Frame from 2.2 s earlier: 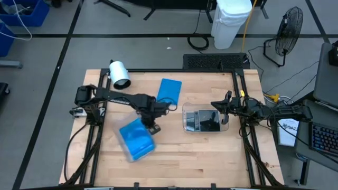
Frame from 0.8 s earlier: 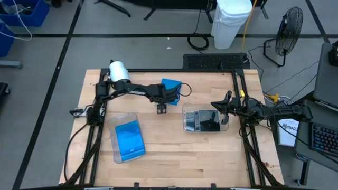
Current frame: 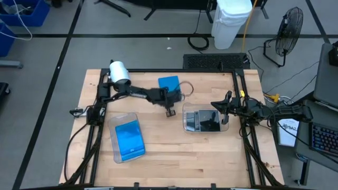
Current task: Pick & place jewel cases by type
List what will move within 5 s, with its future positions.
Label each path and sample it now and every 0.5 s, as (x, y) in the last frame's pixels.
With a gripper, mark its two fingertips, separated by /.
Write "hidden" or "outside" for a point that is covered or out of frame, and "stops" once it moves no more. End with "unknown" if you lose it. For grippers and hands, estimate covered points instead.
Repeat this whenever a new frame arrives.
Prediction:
blue jewel case: (171, 89) (167, 85) (167, 85) (164, 108) (163, 145) (163, 160) (163, 160) (163, 160) (163, 160) (166, 169) (166, 169)
robot's left gripper: (169, 107)/(169, 107) (166, 88)/(166, 88) (166, 89)/(166, 89) (161, 114)/(161, 114) (160, 156)/(160, 156) (161, 136)/(161, 136) (157, 145)/(157, 146) (158, 145)/(159, 147) (158, 145)/(158, 150) (160, 157)/(160, 160) (159, 153)/(159, 155)

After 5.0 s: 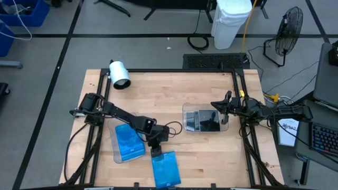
blue jewel case: (166, 169) (167, 169) (167, 169) (169, 168) (171, 167) (171, 167) (171, 168) (171, 169) (172, 169) (174, 169) (176, 164)
robot's left gripper: (159, 153)/(159, 155) (159, 157)/(159, 160) (159, 160)/(159, 162) (159, 162)/(159, 162) (162, 172)/(162, 173) (167, 154)/(167, 155) (167, 150)/(167, 157) (163, 158)/(163, 163) (163, 161)/(164, 164) (162, 170)/(162, 173) (164, 167)/(164, 167)

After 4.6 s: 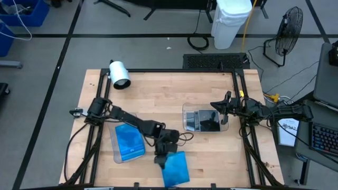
blue jewel case: (175, 169) (176, 163) (153, 122) (128, 114) (118, 119) (127, 133) (130, 135) (130, 134) (129, 134) (129, 134) (127, 129)
robot's left gripper: (163, 169)/(162, 172) (164, 162)/(163, 163) (141, 126)/(141, 127) (116, 121)/(116, 121) (108, 125)/(108, 126) (117, 145)/(118, 145) (122, 149)/(122, 149) (117, 145)/(120, 150) (118, 139)/(120, 144) (119, 134)/(123, 139) (113, 128)/(119, 134)

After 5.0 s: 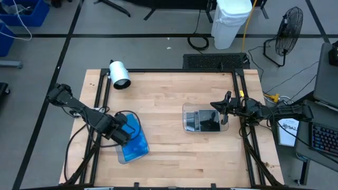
blue jewel case: (127, 129) (130, 130) (132, 131) (135, 132) (144, 132) (150, 135) (151, 135) (151, 134) (151, 136) (151, 136) (148, 149)
clear plastic bin holding blue cases: (129, 138) (130, 138) (133, 138) (137, 137) (146, 136) (148, 136) (148, 136) (148, 136) (148, 136) (149, 135) (146, 149)
robot's left gripper: (113, 128)/(119, 134) (122, 130)/(131, 141) (123, 134)/(131, 145) (125, 134)/(137, 141) (141, 134)/(151, 143) (151, 128)/(157, 142) (155, 129)/(158, 146) (153, 124)/(158, 140) (157, 120)/(164, 132) (158, 121)/(164, 132) (161, 136)/(165, 146)

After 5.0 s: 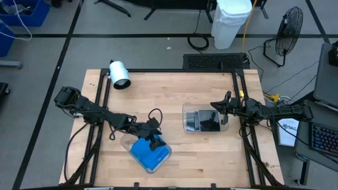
blue jewel case: (148, 149) (145, 151) (142, 152) (141, 152) (143, 151) (147, 151) (150, 152) (155, 155) (155, 151) (155, 149) (154, 145)
clear plastic bin holding blue cases: (146, 149) (143, 150) (140, 152) (139, 152) (141, 151) (144, 150) (147, 150) (150, 152) (151, 152) (152, 150) (153, 146)
robot's left gripper: (161, 136)/(165, 146) (161, 141)/(160, 154) (161, 138)/(159, 152) (156, 130)/(157, 146) (138, 132)/(143, 145) (143, 134)/(147, 148) (148, 143)/(149, 148) (151, 146)/(151, 146) (153, 144)/(153, 147) (153, 140)/(152, 150) (151, 127)/(153, 137)

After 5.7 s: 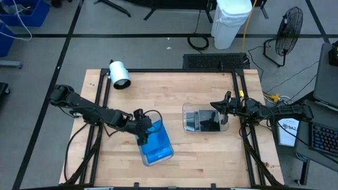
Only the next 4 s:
blue jewel case: (154, 138) (154, 139) (155, 140) (160, 145) (162, 145) (162, 146) (163, 149) (164, 154) (164, 155)
clear plastic bin holding blue cases: (153, 140) (153, 140) (153, 140) (158, 143) (160, 144) (160, 145) (161, 147) (162, 151) (163, 153)
robot's left gripper: (151, 123)/(153, 134) (150, 119)/(152, 129) (155, 126)/(156, 136) (156, 136)/(154, 144) (160, 132)/(159, 138) (160, 131)/(161, 137) (162, 135)/(161, 140) (163, 141)/(163, 141) (162, 149)/(162, 149)

